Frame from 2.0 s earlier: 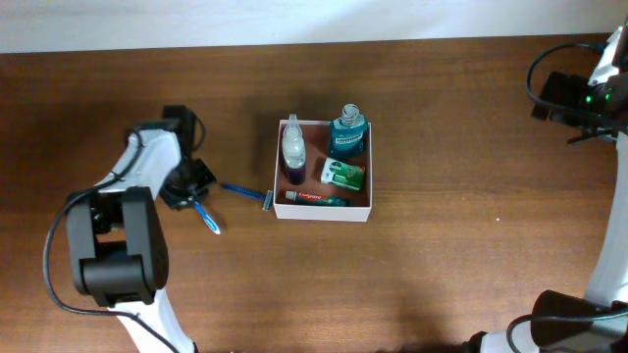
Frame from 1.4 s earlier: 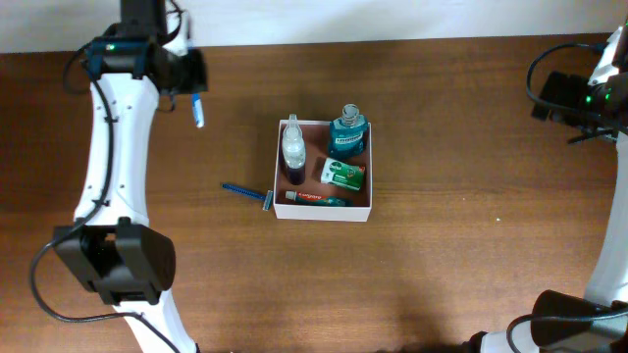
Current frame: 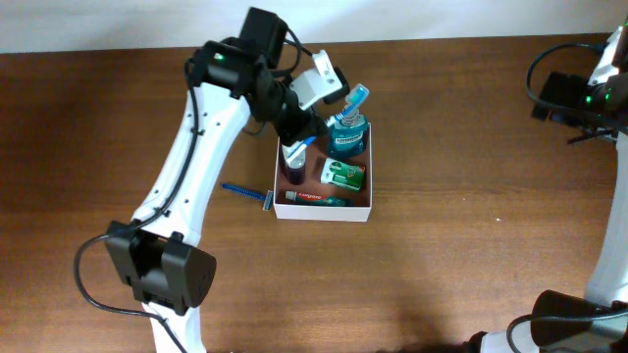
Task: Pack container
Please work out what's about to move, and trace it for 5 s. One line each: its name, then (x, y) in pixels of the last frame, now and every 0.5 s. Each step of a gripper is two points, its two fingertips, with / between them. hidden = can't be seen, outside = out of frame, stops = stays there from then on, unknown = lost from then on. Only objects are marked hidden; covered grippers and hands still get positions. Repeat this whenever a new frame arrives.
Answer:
blue and white toothbrush: (328, 124) (325, 172) hidden hidden hidden hidden hidden hidden hidden hidden hidden
blue razor: (248, 194) (248, 194) (248, 194) (248, 194) (248, 194) (248, 194) (248, 194) (248, 194) (248, 195) (245, 197) (231, 138)
robot's left gripper: (326, 127)/(327, 130) (320, 132)/(334, 159) (317, 115)/(335, 145) (246, 66)/(273, 80) (188, 131)/(214, 114) (218, 182)/(232, 165) (235, 190)/(249, 173) (243, 196)/(256, 180) (244, 203)/(252, 191) (246, 198)/(246, 197) (216, 151)/(217, 150)

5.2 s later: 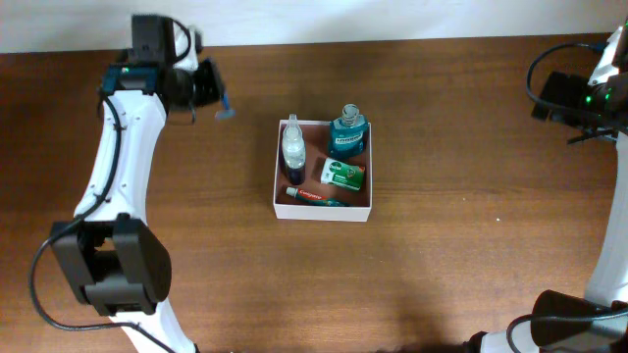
blue razor: (223, 99) (289, 102) (329, 148) (317, 167) (311, 167) stops
robot's left gripper: (222, 88)/(223, 88) (305, 103)/(306, 104) (328, 135)/(341, 151) (291, 72)/(326, 107) (114, 32)/(172, 40) (110, 44)/(167, 48) stops
robot's right gripper: (541, 104)/(601, 123) (541, 104)/(601, 123) (541, 104)/(602, 123) (541, 104)/(601, 123) (541, 104)/(601, 123) (541, 104)/(602, 123) (541, 104)/(602, 123) (530, 103)/(590, 119) (557, 107)/outside (564, 187)/outside (496, 192)/(559, 201)

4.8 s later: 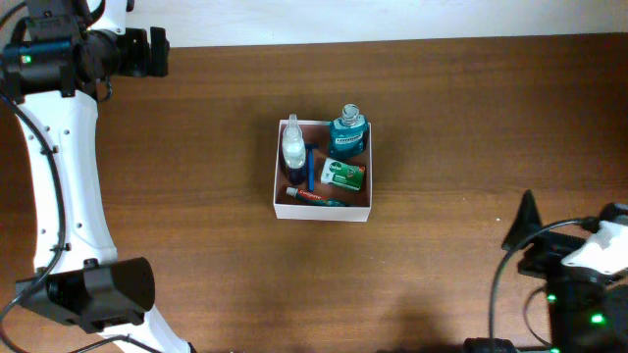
robot's right gripper: (524, 191)/(594, 206) (473, 200)/(531, 203) (464, 205)/(520, 207) (450, 212)/(501, 214) (452, 209)/(503, 211) (448, 213)/(498, 215) (442, 214)/(492, 214) stops

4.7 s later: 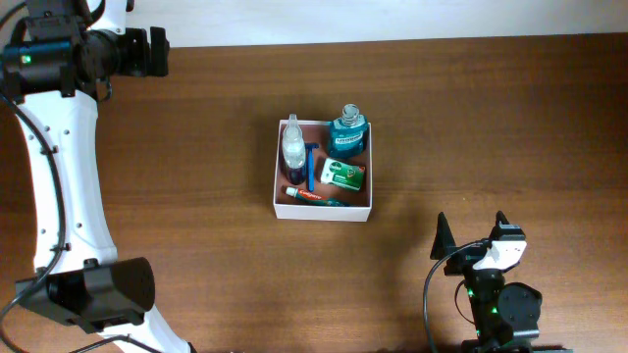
robot's left gripper: (110, 44)/(167, 48) (120, 28)/(182, 38) (72, 102)/(157, 117) (94, 204)/(174, 212) (135, 210)/(203, 219) (153, 208)/(215, 218) (164, 211)/(221, 222) (160, 220)/(214, 225) stops

